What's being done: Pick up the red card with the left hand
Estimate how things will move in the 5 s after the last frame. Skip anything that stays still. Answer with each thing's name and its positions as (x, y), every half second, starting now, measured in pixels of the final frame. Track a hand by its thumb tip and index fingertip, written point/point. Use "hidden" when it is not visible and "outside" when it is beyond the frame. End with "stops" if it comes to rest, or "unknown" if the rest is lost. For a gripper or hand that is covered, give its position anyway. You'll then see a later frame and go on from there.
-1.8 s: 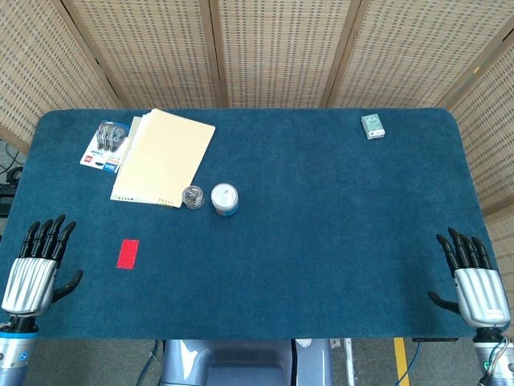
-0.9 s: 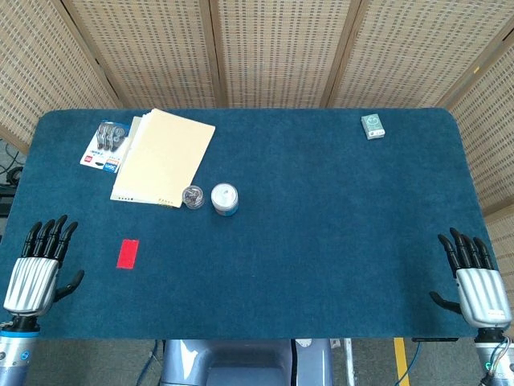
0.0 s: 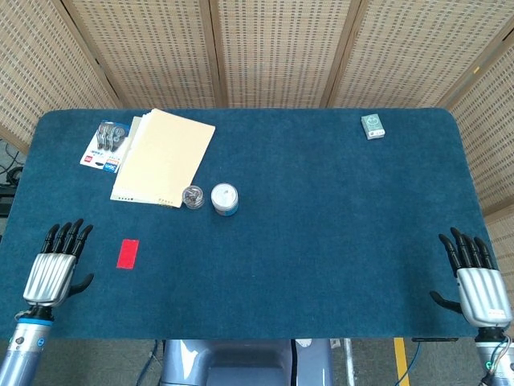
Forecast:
left robot hand: (92, 274)/(92, 226) (100, 272)/(104, 225) (110, 272)/(118, 226) (118, 271)/(128, 227) (123, 269)/(133, 226) (127, 266)/(139, 223) (130, 257)/(139, 215) (131, 253)/(137, 211) (127, 261)/(130, 232) (124, 268)/(127, 252) (126, 270)/(128, 258)

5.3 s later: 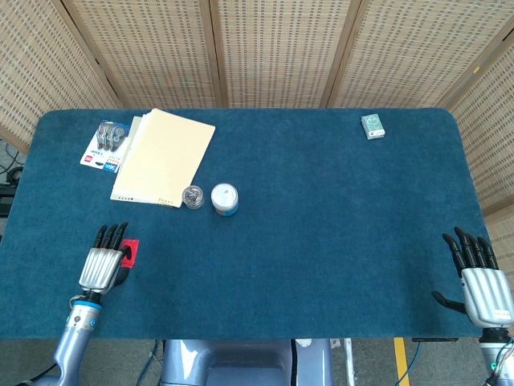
red card: (128, 254) (128, 254) (128, 254) (128, 254) (128, 253) (128, 252) (128, 250) (127, 247) (123, 240) (120, 227) (122, 234)
left robot hand: (128, 269)/(129, 258) (132, 269)/(133, 261) (132, 269)/(134, 261) (132, 267)/(133, 261) (131, 265)/(132, 261) (130, 263)/(130, 260) (127, 260)/(128, 258) (123, 250)/(123, 248) (117, 238)/(117, 234) (112, 225)/(113, 221) (113, 230)/(112, 208)

